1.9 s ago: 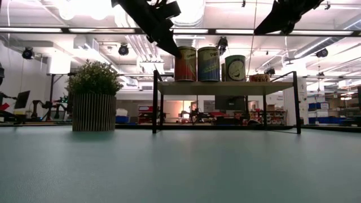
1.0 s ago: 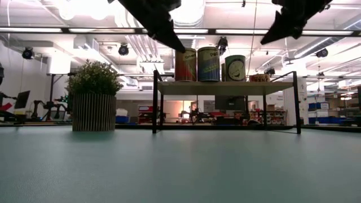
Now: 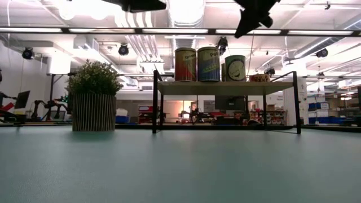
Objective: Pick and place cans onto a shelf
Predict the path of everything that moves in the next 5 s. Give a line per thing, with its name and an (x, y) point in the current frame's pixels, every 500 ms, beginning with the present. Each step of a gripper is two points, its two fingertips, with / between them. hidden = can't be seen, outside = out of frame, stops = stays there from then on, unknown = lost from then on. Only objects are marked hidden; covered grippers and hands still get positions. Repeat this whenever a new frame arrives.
robot's right gripper: (236, 37)/(236, 37) (231, 55)/(231, 55) (228, 64)/(228, 64) (230, 66)/(230, 66) (228, 66)/(228, 66) (228, 59)/(228, 59) (248, 41)/(248, 41) (259, 70)/(259, 70) (261, 77)/(261, 77) (258, 71)/(258, 71) (260, 77)/(260, 77)

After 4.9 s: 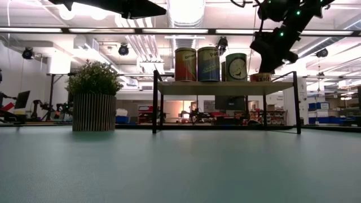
robot's left gripper: (165, 11)/(165, 11) (165, 11)/(165, 11) (165, 11)/(165, 11) (165, 11)/(165, 11) (162, 12)/(162, 12) (127, 3)/(127, 3) (99, 3)/(99, 3) (90, 22)/(90, 22) (88, 35)/(88, 35) stops
robot's right gripper: (258, 75)/(258, 75) (262, 77)/(262, 77) (261, 77)/(261, 77) (262, 73)/(262, 73) (255, 55)/(255, 55) (259, 36)/(259, 36) (269, 41)/(269, 41) (280, 30)/(280, 30) (279, 43)/(279, 43) (275, 57)/(275, 57) (275, 64)/(275, 64)

